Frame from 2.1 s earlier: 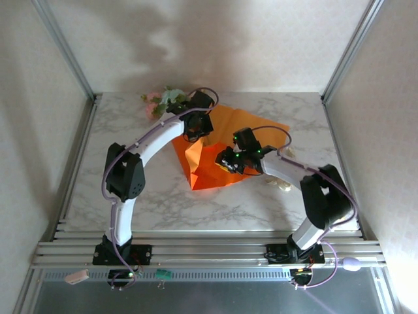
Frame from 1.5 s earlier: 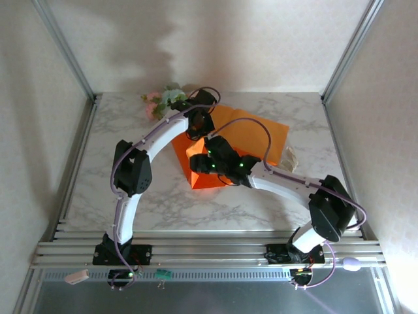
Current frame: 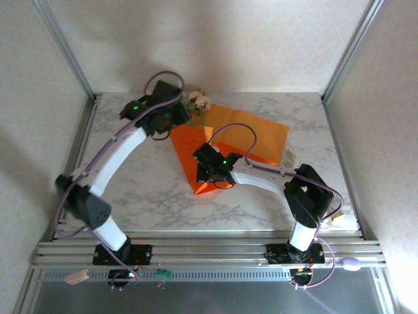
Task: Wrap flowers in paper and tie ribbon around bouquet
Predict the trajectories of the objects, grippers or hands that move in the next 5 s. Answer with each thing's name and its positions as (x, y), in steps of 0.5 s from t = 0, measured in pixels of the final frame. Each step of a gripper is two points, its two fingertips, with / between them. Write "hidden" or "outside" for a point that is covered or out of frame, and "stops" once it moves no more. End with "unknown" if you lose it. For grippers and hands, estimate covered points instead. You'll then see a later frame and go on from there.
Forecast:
robot's left gripper: (168, 124)/(182, 116) (171, 156)/(176, 151) (189, 170)/(192, 167) (190, 173)/(194, 171) (191, 173)/(195, 171) (187, 157)/(191, 155) (167, 137)/(171, 135) stops
robot's right gripper: (204, 175)/(204, 175) (207, 180)/(207, 180) (210, 184)/(211, 184) (210, 181)/(218, 185) (207, 185)/(213, 193) (210, 189)/(210, 189) (210, 189)/(210, 189) (205, 187)/(206, 187) (198, 192)/(208, 194) (197, 195)/(203, 198) (198, 197)/(201, 198)

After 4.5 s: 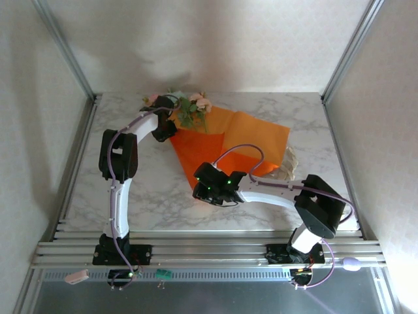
robot's left gripper: (167, 138)/(170, 137) (167, 138)/(170, 137) (167, 138)/(170, 137) (167, 138)/(170, 137) (167, 138)/(170, 137) (167, 138)/(170, 137) (167, 138)/(170, 137) (168, 138)/(169, 138) (167, 138)/(170, 137) (169, 139)/(173, 137) (174, 141)/(178, 139)
robot's right gripper: (197, 195)/(203, 197) (198, 197)/(201, 198) (201, 197)/(201, 198) (200, 200)/(208, 204) (192, 198)/(196, 202) (195, 200)/(199, 204) (198, 200)/(198, 200) (199, 200)/(199, 200) (202, 201)/(207, 205) (217, 181)/(220, 184) (205, 173)/(207, 175)

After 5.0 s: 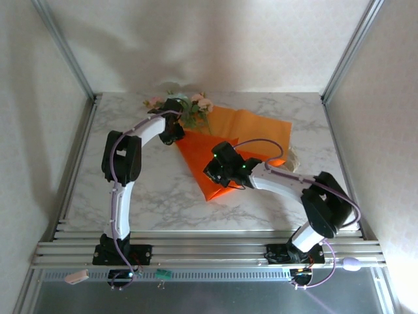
robot's left gripper: (175, 141)/(179, 140) (178, 129)/(185, 126) (191, 161)/(195, 158) (206, 180)/(208, 178) (207, 179)/(210, 178) (208, 178)/(210, 176) (191, 148)/(193, 146) (175, 121)/(177, 119) (196, 165)/(198, 163) (191, 164)/(193, 162) (200, 153)/(202, 151)
robot's right gripper: (206, 173)/(207, 175) (218, 179)/(219, 180) (217, 180)/(218, 181) (218, 180)/(220, 182) (211, 186)/(213, 187) (213, 194)/(214, 194) stops

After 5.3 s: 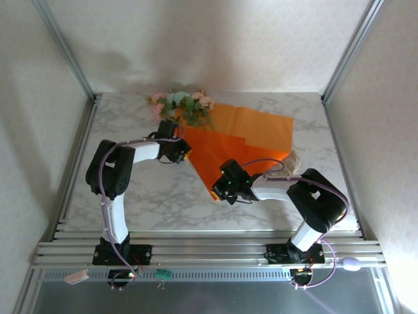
orange wrapping paper: (231, 143) (231, 143) (231, 143) (226, 145) (215, 148) stops
bunch of artificial flowers: (191, 121) (191, 121) (191, 122) (189, 121) (183, 119) stops
robot's left gripper: (189, 154)/(190, 152) (155, 124)/(156, 122) (211, 176)/(213, 175) (215, 191)/(217, 190) (178, 183)/(180, 181) (196, 172)/(198, 171) (207, 165)/(209, 164) (239, 160)/(241, 160) (237, 167)/(239, 166) (237, 167)/(239, 166) (236, 161)/(239, 160)
robot's right gripper: (214, 194)/(214, 194) (214, 194)/(214, 194) (221, 179)/(222, 180) (258, 167)/(261, 171) (272, 160)/(277, 166) (275, 154)/(279, 160) (280, 141)/(285, 147) (286, 137)/(291, 144) (283, 137)/(288, 143) (273, 137)/(277, 141) (275, 130)/(275, 131)

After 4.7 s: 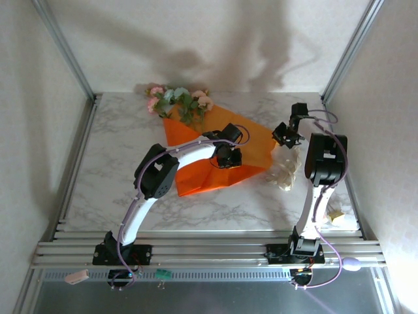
orange wrapping paper: (212, 148) (212, 148) (206, 146) (199, 147) (195, 148) (195, 148) (195, 148) (194, 148) stops
robot's left gripper: (237, 167)/(239, 166) (225, 150)/(228, 149) (199, 174)/(201, 173) (200, 172)/(201, 171) (191, 175)/(192, 174) (173, 156)/(180, 149) (177, 155)/(188, 150) (181, 153)/(181, 153) (176, 162)/(176, 162) (175, 164)/(175, 164) (174, 168)/(174, 168)
robot's right gripper: (274, 141)/(275, 141) (272, 127)/(272, 128) (252, 115)/(253, 115) (211, 105)/(211, 105) (185, 116)/(185, 117) (183, 119)/(183, 120) (178, 123)/(179, 123) (179, 122)/(184, 127) (220, 110)/(225, 116) (205, 133)/(208, 136) (207, 150)/(210, 153)

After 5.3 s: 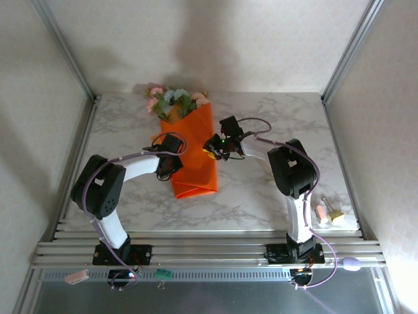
robot's left gripper: (173, 168)/(173, 168) (161, 163)/(168, 158) (193, 163)/(196, 160) (191, 177)/(194, 175) (178, 162)/(186, 156) (138, 165)/(146, 152) (152, 153)/(154, 149) (156, 136)/(158, 134) (146, 159)/(155, 148) (156, 148)/(156, 148) (162, 133)/(162, 133)
robot's right gripper: (204, 150)/(208, 154) (203, 154)/(207, 158) (202, 155)/(207, 158) (205, 156)/(208, 159) (205, 148)/(209, 151) (203, 142)/(207, 146) (203, 142)/(207, 145) (204, 140)/(209, 144) (205, 140)/(209, 144) (205, 140)/(209, 144) (205, 136)/(209, 140)

